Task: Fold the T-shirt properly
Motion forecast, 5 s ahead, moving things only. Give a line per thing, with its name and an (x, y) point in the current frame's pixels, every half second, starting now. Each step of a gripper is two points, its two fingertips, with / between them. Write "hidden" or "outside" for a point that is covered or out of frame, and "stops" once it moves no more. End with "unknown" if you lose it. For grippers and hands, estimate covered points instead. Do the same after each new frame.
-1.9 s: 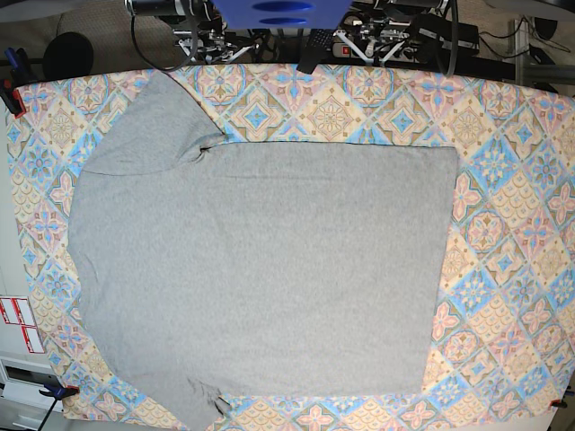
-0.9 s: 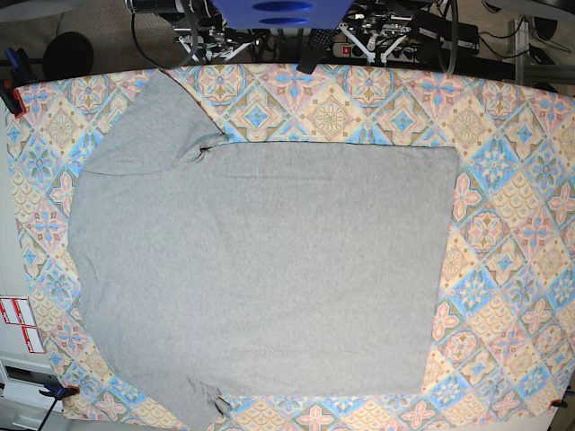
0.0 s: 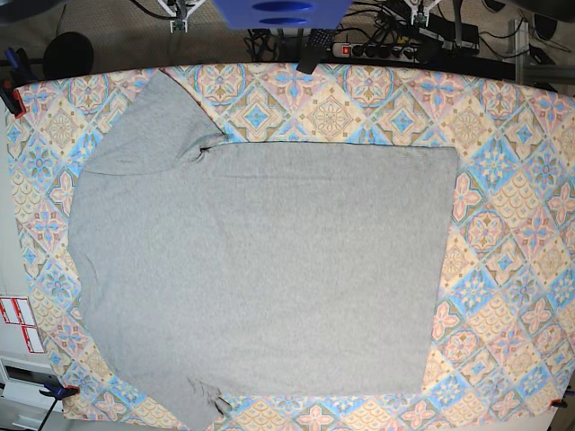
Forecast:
robot's left gripper: outside outside (442, 46)/(441, 46) (449, 120)/(436, 122) (463, 137)/(455, 146) (454, 150)/(448, 161) (416, 157)/(411, 163) (412, 149)/(411, 151) stops
robot's right gripper: outside outside (124, 19)/(124, 19) (126, 47)/(126, 47) (135, 69)/(135, 69) (146, 66)/(146, 66) (146, 67)/(146, 67) (154, 70)/(146, 71) (161, 107)/(146, 107) (149, 107)/(133, 102) (157, 101)/(142, 96)

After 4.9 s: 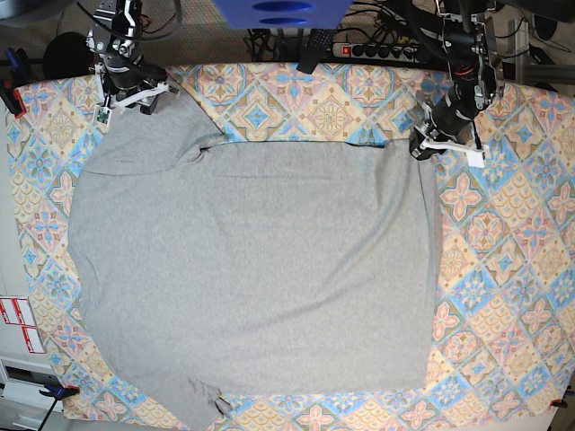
grey T-shirt: (249, 258) (249, 258) (249, 258) (249, 258) (249, 258) (249, 258) (253, 247) (262, 229) (269, 215) (275, 247) (276, 259)
robot's left gripper: (414, 148)/(413, 149) (414, 148)/(412, 149) (414, 148)/(412, 149) (414, 148)/(412, 149) (414, 148)/(412, 149) (414, 148)/(412, 149) (417, 131)/(416, 132) (443, 94)/(442, 95) (441, 115)/(440, 116) (446, 182)/(445, 183) (446, 209)/(445, 210)
robot's right gripper: (157, 102)/(143, 97) (158, 101)/(143, 95) (178, 106)/(169, 101) (147, 107)/(139, 102) (150, 97)/(139, 89) (175, 102)/(163, 95) (147, 91)/(146, 91) (142, 63)/(141, 63) (131, 109)/(131, 108) (136, 199)/(136, 199) (147, 233)/(147, 233)

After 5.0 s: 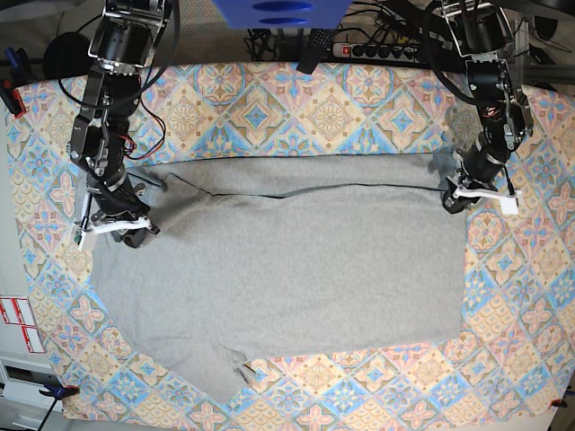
grey T-shirt: (276, 259) (276, 260) (276, 260) (276, 260) (276, 260) (276, 260) (276, 260) (276, 260) (274, 258) (263, 218) (260, 193)
robot's left gripper: (446, 209)/(445, 210) (449, 216)/(448, 217) (457, 204)/(447, 213) (448, 158)/(437, 167) (441, 156)/(432, 167) (435, 170)/(434, 171) (435, 170)/(435, 171) (435, 170)/(435, 171) (435, 165)/(434, 166) (436, 134)/(435, 135) (434, 95)/(433, 95)
robot's right gripper: (147, 233)/(147, 233) (170, 262)/(169, 262) (162, 250)/(148, 242) (152, 199)/(137, 193) (153, 198)/(137, 191) (103, 184)/(90, 174) (116, 179)/(105, 167) (120, 193)/(111, 181) (114, 184)/(113, 183) (86, 146)/(86, 145) (88, 104)/(87, 103)

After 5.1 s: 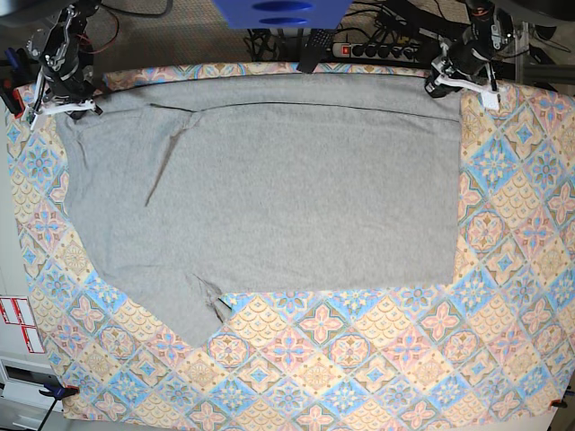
grey T-shirt: (260, 189) (260, 189) (260, 189) (260, 189) (260, 189) (260, 189) (260, 189) (252, 182) (250, 177) (250, 174) (252, 173)
robot's left gripper: (428, 92)/(427, 93) (449, 90)/(443, 97) (481, 134)/(474, 141) (481, 221)/(470, 226) (476, 249)/(466, 256) (451, 248)/(442, 255) (422, 246)/(421, 246) (431, 214)/(430, 214) (430, 190)/(429, 190) (444, 183)/(442, 183) (442, 184)/(441, 184)
robot's right gripper: (88, 106)/(86, 104) (79, 98)/(72, 90) (75, 137)/(67, 127) (102, 200)/(90, 193) (129, 221)/(116, 215) (132, 214)/(120, 208) (130, 231)/(118, 224) (100, 237)/(85, 227) (101, 232)/(79, 226) (106, 236)/(84, 232) (127, 226)/(124, 226)

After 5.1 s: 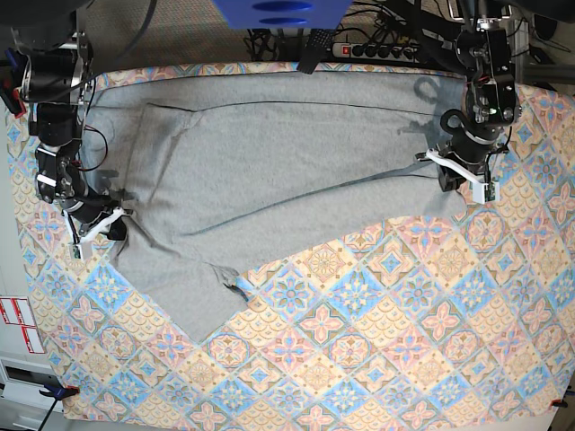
grey T-shirt: (252, 172) (250, 171) (256, 149) (252, 140) (252, 137) (252, 137) (252, 137) (252, 137) (252, 137) (252, 136) (257, 131)
robot's left gripper: (442, 184)/(441, 184) (443, 185)/(441, 185) (459, 177)/(457, 177) (462, 142)/(460, 142) (445, 133)/(432, 134) (450, 133)/(437, 135) (451, 132)/(438, 135) (451, 132)/(437, 135) (451, 132)/(438, 135) (466, 146)/(452, 149) (466, 143)/(452, 146)
robot's right gripper: (127, 223)/(126, 223) (96, 226)/(94, 226) (78, 202)/(77, 202) (76, 180)/(75, 180) (81, 173)/(75, 173) (72, 209)/(62, 210) (142, 214)/(129, 219) (152, 223)/(139, 228) (163, 214)/(156, 217) (139, 207)/(138, 207) (113, 153)/(113, 154)

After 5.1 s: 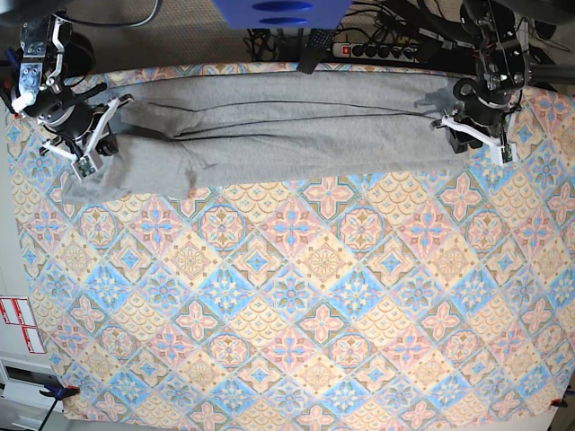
grey T-shirt: (258, 130) (258, 130) (258, 130) (258, 130) (256, 130) (266, 136) (272, 139) (262, 138) (249, 138) stops
robot's left gripper: (466, 143)/(452, 146) (467, 142)/(453, 145) (473, 129)/(452, 129) (462, 122)/(440, 123) (418, 123)/(411, 123) (456, 141)/(452, 141) (474, 162)/(469, 162) (363, 155)/(359, 155) (325, 140)/(320, 140) (339, 150)/(321, 146) (398, 151)/(382, 147)
robot's right gripper: (112, 141)/(112, 142) (98, 131)/(86, 136) (120, 135)/(108, 139) (121, 142)/(109, 146) (120, 142)/(108, 146) (120, 142)/(108, 146) (120, 144)/(108, 148) (104, 147)/(92, 151) (84, 151)/(72, 154) (84, 151)/(72, 155) (90, 148)/(71, 152)

